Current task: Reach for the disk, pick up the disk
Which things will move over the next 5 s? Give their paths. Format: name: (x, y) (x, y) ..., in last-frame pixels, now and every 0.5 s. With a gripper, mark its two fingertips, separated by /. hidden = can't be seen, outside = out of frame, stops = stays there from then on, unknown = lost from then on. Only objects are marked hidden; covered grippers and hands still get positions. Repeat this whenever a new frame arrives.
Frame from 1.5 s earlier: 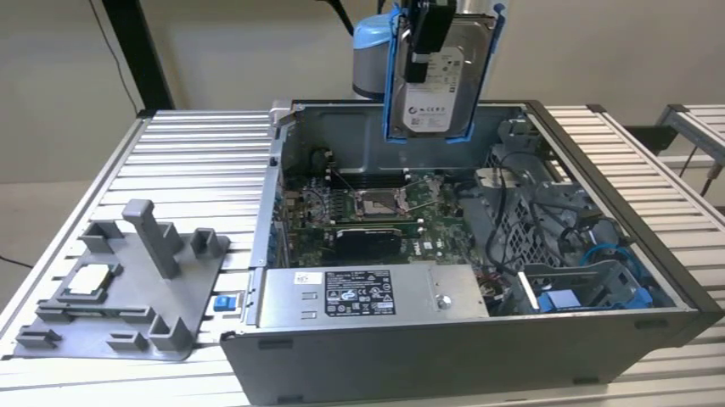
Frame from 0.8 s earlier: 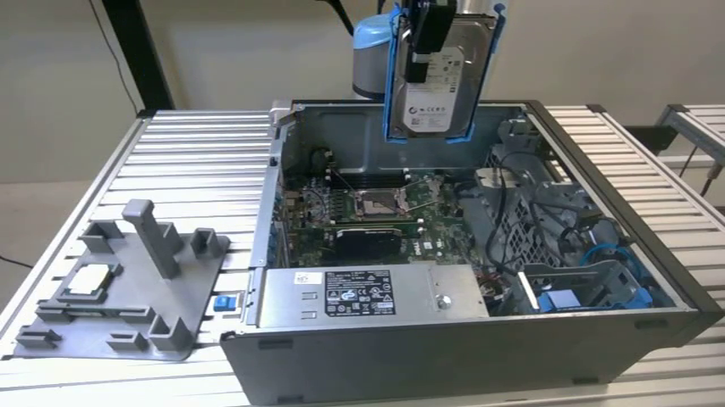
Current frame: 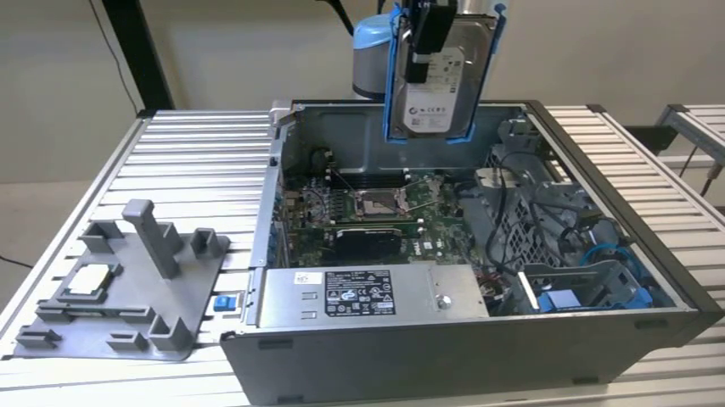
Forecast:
hard disk in blue caddy: (439, 77) (443, 83) (446, 89) (449, 95) (454, 103) (459, 112) (465, 120) (470, 130) (476, 141) (483, 153) (490, 162)
gripper: (411, 80)/(411, 80) (412, 83)/(412, 83) (415, 88)/(415, 88) (418, 94)/(418, 94) (422, 103)/(422, 103) (426, 112)/(426, 112) (431, 121)/(431, 121) (436, 131)/(436, 131) (441, 142)/(441, 142) (446, 153)/(446, 153) (452, 165)/(452, 165)

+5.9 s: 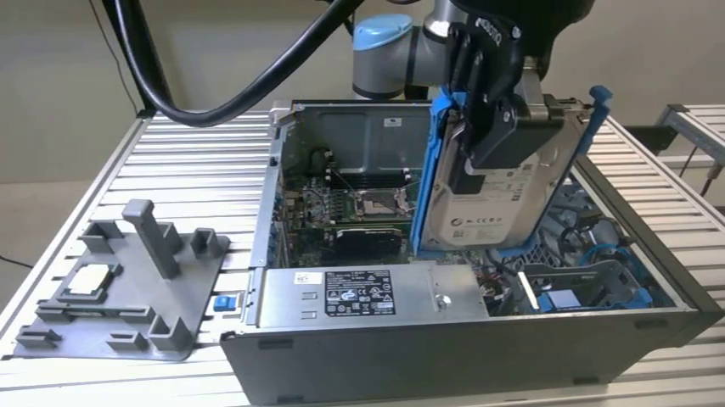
hard disk in blue caddy: (501, 179) (512, 179) (524, 179) (536, 180) (551, 179) (563, 178) (574, 177) (585, 177) (601, 180) (621, 184) (642, 188)
gripper: (460, 182)/(460, 182) (469, 183)/(469, 183) (481, 183)/(481, 183) (494, 182)/(494, 182) (508, 182)/(508, 182) (521, 181)/(521, 181) (531, 180)/(531, 180) (540, 180)/(540, 180) (555, 180)/(555, 180) (575, 184)/(575, 184) (597, 188)/(597, 188)

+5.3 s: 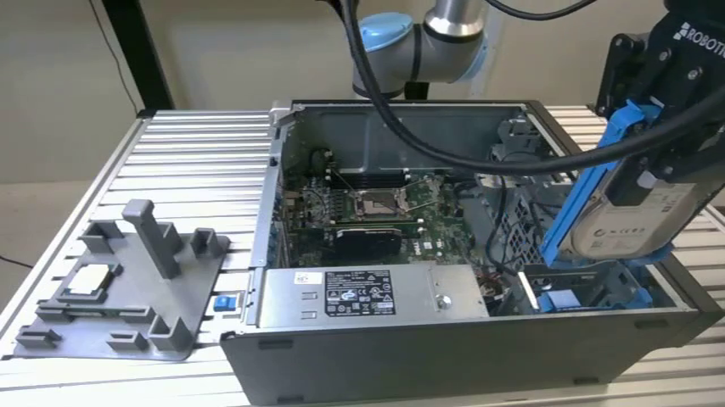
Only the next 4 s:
hard disk in blue caddy: (654, 190) (663, 192) (672, 194) (675, 195) (677, 197) (680, 200) (683, 202) (686, 204) (688, 206)
gripper: (610, 191)/(610, 191) (629, 196)/(629, 196) (630, 196)/(630, 196) (631, 197)/(631, 197) (633, 199)/(633, 199) (635, 201)/(635, 201) (638, 203)/(638, 203) stops

